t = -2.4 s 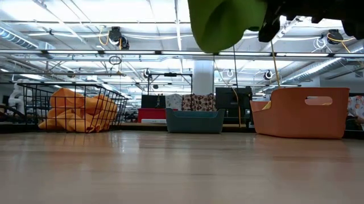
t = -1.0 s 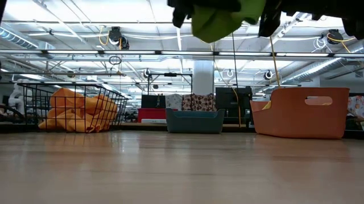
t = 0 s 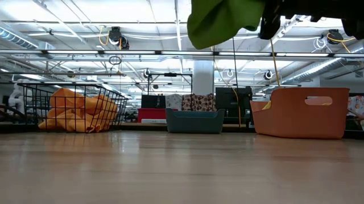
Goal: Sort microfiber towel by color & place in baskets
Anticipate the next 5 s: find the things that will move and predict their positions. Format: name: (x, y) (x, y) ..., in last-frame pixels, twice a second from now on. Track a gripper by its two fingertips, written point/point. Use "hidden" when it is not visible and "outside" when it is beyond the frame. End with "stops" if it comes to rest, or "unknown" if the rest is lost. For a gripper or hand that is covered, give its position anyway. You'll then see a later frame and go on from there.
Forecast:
green microfiber towel: (225, 12) (230, 13) (235, 14) (230, 19) (211, 31) (196, 46) (197, 74) (196, 93) (194, 106) (192, 115) (192, 115)
robot's left gripper: outside (216, 4)/outside (232, 10)/outside (239, 5)/(241, 3) (216, 10)/(216, 9) (184, 55)/(184, 54) (184, 79)/(186, 79) (189, 98)/(190, 98) (182, 100)/(187, 102) (183, 93)/(189, 96) (193, 95)/(194, 95)
robot's right gripper: outside outside outside outside (233, 3)/(230, 23) (233, 23)/(231, 42) outside/(249, 6) outside outside outside outside

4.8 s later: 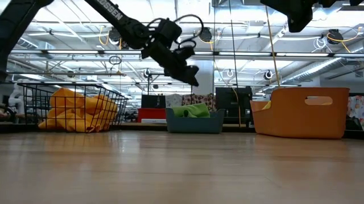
green microfiber towel: hidden hidden hidden hidden hidden hidden hidden hidden (361, 144) (300, 81) (219, 11)
robot's left gripper: (192, 83)/(196, 85) (188, 109)/(189, 109) (184, 104)/(186, 104) (175, 111)/(177, 111) (184, 76)/(185, 76) (180, 46)/(180, 45) (165, 20)/(165, 18) (166, 19)/(166, 18) (166, 24)/(166, 23) (178, 34)/(179, 33) (165, 1)/outside
robot's right gripper: outside outside/(261, 1) outside/(261, 4) outside/(261, 4) (282, 5)/(269, 31) outside/(340, 54) outside outside outside outside/(362, 112) outside

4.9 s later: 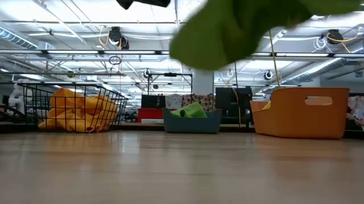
green microfiber towel: (245, 24) hidden (199, 1) hidden hidden hidden hidden (204, 3) (194, 8) (203, 12) (210, 9)
robot's left gripper: (169, 4)/(168, 1) outside outside outside outside outside outside outside outside outside outside

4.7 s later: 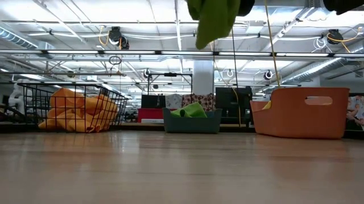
green microfiber towel: (214, 12) (208, 7) (205, 11) (203, 44) (202, 77) (200, 109) (198, 109) (196, 109) (195, 110) (193, 110) (192, 110)
robot's left gripper: outside outside (127, 6)/(128, 6) (108, 10)/(111, 14) (134, 17)/(129, 15) stops
robot's right gripper: outside outside outside (201, 46)/(201, 46) (188, 71)/(188, 71) (191, 114)/(192, 114) (188, 112)/(188, 111) (185, 116)/(186, 115) (185, 111)/(189, 110) (198, 98)/(201, 98) (191, 102)/(191, 102)

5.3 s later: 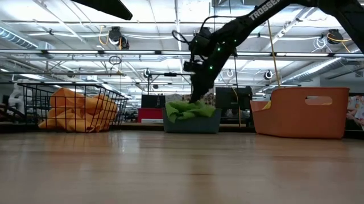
robot's right gripper: (189, 102)/(189, 102) (196, 110)/(196, 110) (192, 91)/(196, 91) (192, 106)/(192, 106) (190, 109)/(191, 107) (193, 119)/(193, 119) (189, 110)/(189, 110) (192, 112)/(192, 111) (189, 111)/(189, 111) (189, 107)/(189, 107) (194, 119)/(195, 119)

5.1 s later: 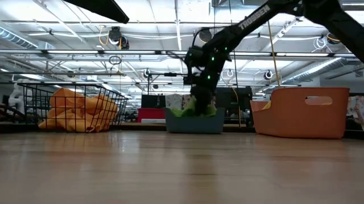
green microfiber towel: (193, 111) (194, 111) (195, 112) (196, 111) (197, 111) (193, 111) (189, 111) (187, 111) (187, 111) (187, 109) (187, 105)
blue-gray plastic basket: (195, 121) (195, 121) (195, 121) (197, 121) (197, 121) (194, 121) (190, 121) stops
robot's left gripper: (128, 21)/(125, 20) (127, 21)/(123, 20) (126, 20)/(122, 19) (126, 20)/(122, 18) (124, 17)/(119, 15) (124, 14)/(119, 12) (128, 18)/(124, 16) stops
robot's right gripper: (195, 115)/(196, 115) (196, 102)/(198, 103) (190, 114)/(190, 114) (189, 101)/(189, 101) (206, 79)/(208, 79) (232, 109)/(233, 109) (220, 112)/(220, 112) (194, 84)/(194, 84) (182, 97)/(183, 94) (184, 94)/(184, 94) (192, 97)/(192, 97)

